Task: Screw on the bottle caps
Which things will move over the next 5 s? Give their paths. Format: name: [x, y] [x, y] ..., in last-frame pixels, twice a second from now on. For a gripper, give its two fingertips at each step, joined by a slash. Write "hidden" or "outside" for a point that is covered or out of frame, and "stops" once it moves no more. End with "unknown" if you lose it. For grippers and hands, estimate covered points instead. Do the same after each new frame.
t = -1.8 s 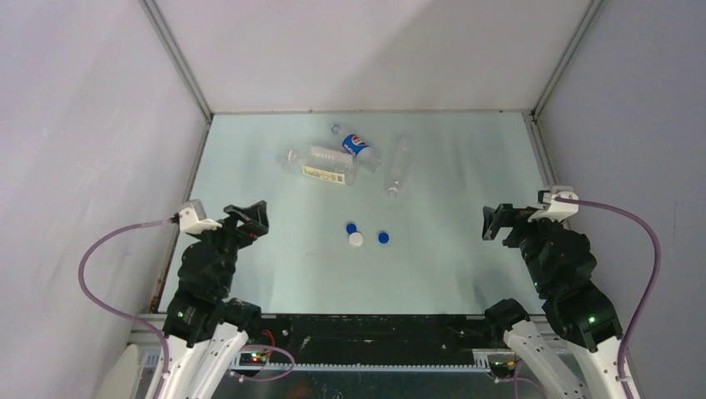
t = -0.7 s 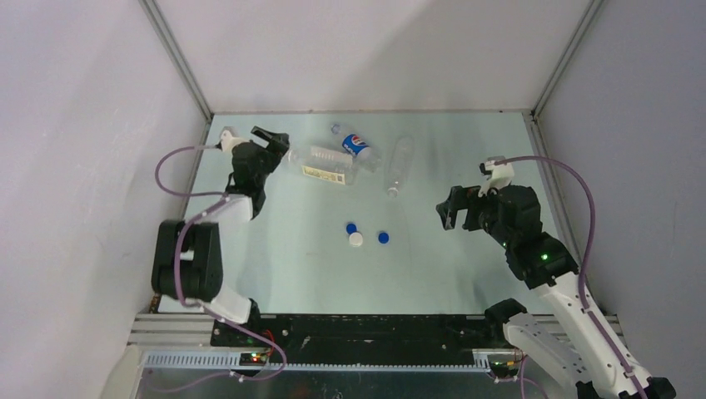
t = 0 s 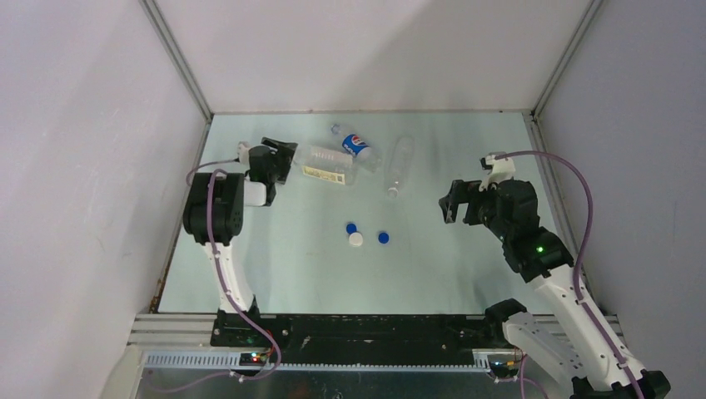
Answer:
clear bottle with yellow label: [323, 165] [323, 165] [319, 165] [312, 187] [313, 203] [321, 214] stops
robot's left gripper: [288, 165]/[295, 144] [294, 158]/[297, 144] [285, 149]/[288, 141] [287, 146]/[297, 142] [303, 177]/[316, 178] [310, 187]/[327, 189] [301, 192]/[335, 197] [295, 202]/[327, 208] [299, 222]/[329, 231] [302, 214]/[332, 221] [312, 207]/[338, 215]
robot's right gripper: [441, 200]/[474, 196] [444, 198]/[478, 195] [443, 199]/[475, 195] [434, 209]/[464, 202] [428, 217]/[456, 207] [428, 223]/[455, 211] [427, 225]/[454, 212] [425, 229]/[450, 212] [420, 228]/[444, 209] [415, 225]/[438, 204] [414, 227]/[437, 206]

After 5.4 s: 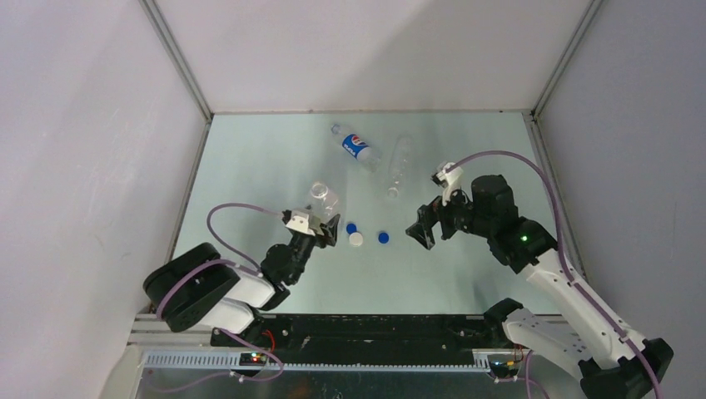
clear bottle with yellow label: [323, 212] [314, 194] [302, 215] [294, 218] [296, 224] [300, 226] [307, 230] [314, 233] [329, 242] stops
white bottle cap: [355, 239] [355, 239] [355, 239] [355, 239] [355, 239] [355, 239] [369, 234] [387, 226] [385, 221] [376, 226] [368, 231]
robot's left gripper: [314, 205]/[338, 212] [303, 187]/[330, 192] [288, 207]/[315, 217] [282, 210]/[309, 222] [286, 214]/[311, 228] [290, 216]/[314, 232] [300, 217]/[322, 236] [309, 220]/[326, 242] [329, 229]/[336, 255] [334, 231]/[338, 259] [335, 234]/[338, 262]
robot's right gripper: [407, 230]/[429, 208] [383, 233]/[405, 213] [356, 235]/[380, 220] [351, 241]/[370, 229] [349, 244]/[365, 233] [351, 245]/[362, 237] [355, 244]/[365, 237] [382, 230]/[390, 223] [386, 227]/[390, 215] [374, 238]/[375, 225] [370, 238]/[371, 225]

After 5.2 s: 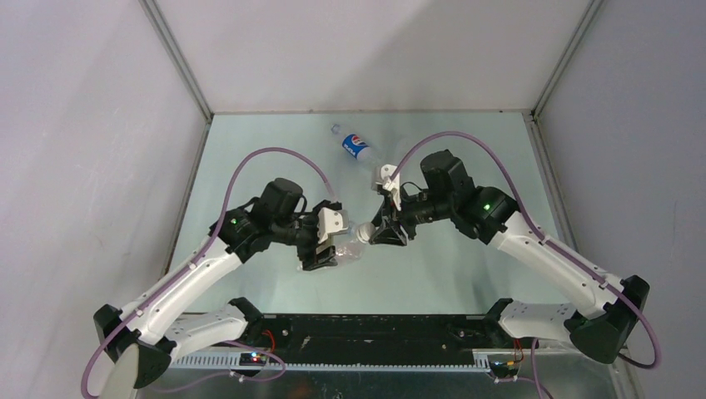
clear bottle with yellow label: [332, 245] [332, 249] [336, 248] [342, 243] [346, 236] [347, 229] [346, 229] [358, 247] stops
white bottle cap: [365, 233] [365, 235] [366, 233] [368, 228] [367, 219] [365, 210] [366, 209] [386, 227] stops
robot's left gripper: [335, 234]/[337, 263] [335, 237]/[338, 265] [335, 238]/[342, 265] [339, 234]/[351, 259] [337, 223]/[354, 245] [340, 220]/[359, 242] [339, 224]/[356, 246] [360, 235]/[364, 262] stops
robot's right gripper: [370, 239]/[371, 226] [370, 242]/[371, 229] [367, 241]/[371, 231] [366, 233]/[375, 229] [365, 219]/[376, 220] [356, 211]/[377, 210] [373, 217]/[390, 198] [393, 233]/[394, 197] [393, 241]/[389, 213] [389, 244]/[385, 221] [387, 239]/[385, 223]

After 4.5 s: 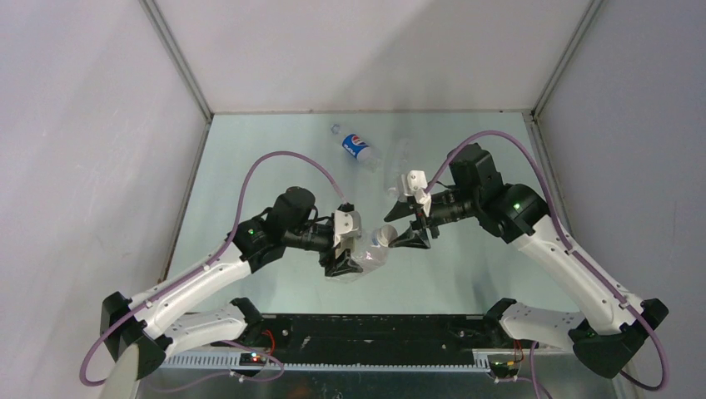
clear bottle with yellow label: [357, 254] [357, 250] [361, 231] [357, 216] [362, 235] [360, 248] [360, 244] [360, 234] [357, 216] [358, 239] [360, 252]
white bottle cap: [387, 235] [386, 230] [387, 214] [380, 196] [389, 218] [391, 232] [387, 231] [386, 221] [384, 198] [389, 224] [393, 240]
robot's left gripper: [361, 240]/[363, 268] [361, 236]/[364, 264] [351, 215]/[366, 241] [344, 199]/[362, 222] [363, 223]/[365, 251] [364, 235]/[361, 263] [364, 235]/[362, 263] [355, 225]/[362, 253] [350, 201]/[366, 228] [357, 226]/[362, 255] [363, 239]/[362, 268]
robot's right gripper: [388, 244]/[384, 221] [386, 238]/[385, 222] [380, 211]/[389, 205] [387, 201]/[406, 187] [404, 234]/[404, 203] [396, 240]/[392, 215] [391, 241]/[388, 223] [383, 233]/[386, 220] [389, 218]/[392, 217] [401, 233]/[408, 210] [395, 244]/[394, 219]

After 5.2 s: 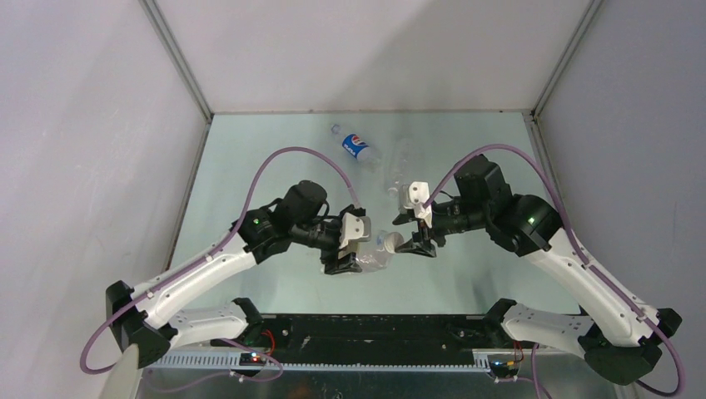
clear bottle with yellow label: [361, 254] [359, 248] [356, 239] [350, 223] [352, 224] [359, 225] [366, 221] [397, 201] [483, 165] [499, 176] [500, 177]
white bottle cap: [393, 242] [388, 235] [382, 223] [379, 198] [378, 194] [379, 195] [385, 193] [415, 177] [501, 139] [515, 150] [516, 151]
robot's left gripper: [363, 239]/[362, 269] [363, 237]/[363, 267] [352, 226]/[359, 254] [347, 206]/[363, 232] [353, 210]/[369, 234] [357, 209]/[373, 233] [358, 208]/[375, 231] [337, 198]/[362, 221] [323, 206]/[349, 224] [276, 192]/[310, 199] [276, 194]/[310, 200]
robot's right gripper: [395, 249]/[393, 224] [392, 247]/[390, 230] [380, 232]/[386, 222] [383, 213]/[396, 208] [371, 200]/[399, 188] [365, 188]/[391, 180] [368, 188]/[379, 185] [401, 169]/[414, 165] [500, 132]/[515, 135] [510, 147]/[523, 150] [503, 149]/[530, 155]

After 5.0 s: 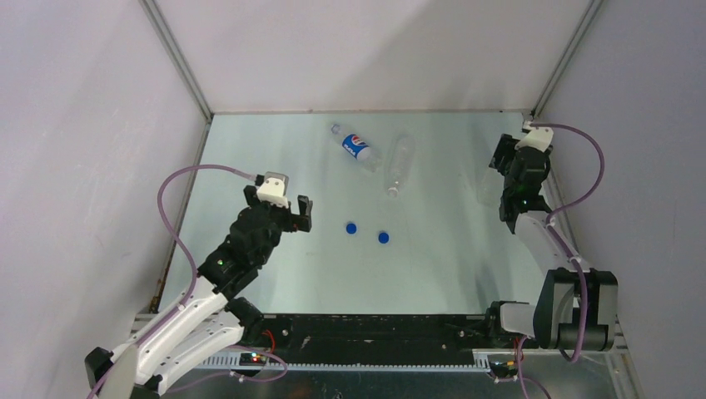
slim clear unlabeled bottle: [399, 164] [399, 164] [399, 164] [399, 164] [399, 164] [400, 164] [393, 171] [378, 196] [368, 228] [366, 233] [366, 235]
robot's left gripper: [276, 194]/[310, 200] [280, 194]/[313, 201] [286, 199]/[317, 209] [285, 202]/[317, 213] [285, 203]/[317, 214] [286, 203]/[317, 215] [297, 202]/[323, 224] [335, 208]/[347, 242] [360, 209]/[364, 246] [364, 212]/[367, 247] [362, 218]/[365, 250]
robot's right gripper: [504, 148]/[528, 154] [502, 142]/[535, 151] [413, 176]/[442, 180] [384, 189]/[407, 194] [384, 188]/[402, 192] [395, 191]/[401, 192] [408, 190]/[416, 189] [407, 219]/[413, 215] [399, 238]/[404, 233] stops

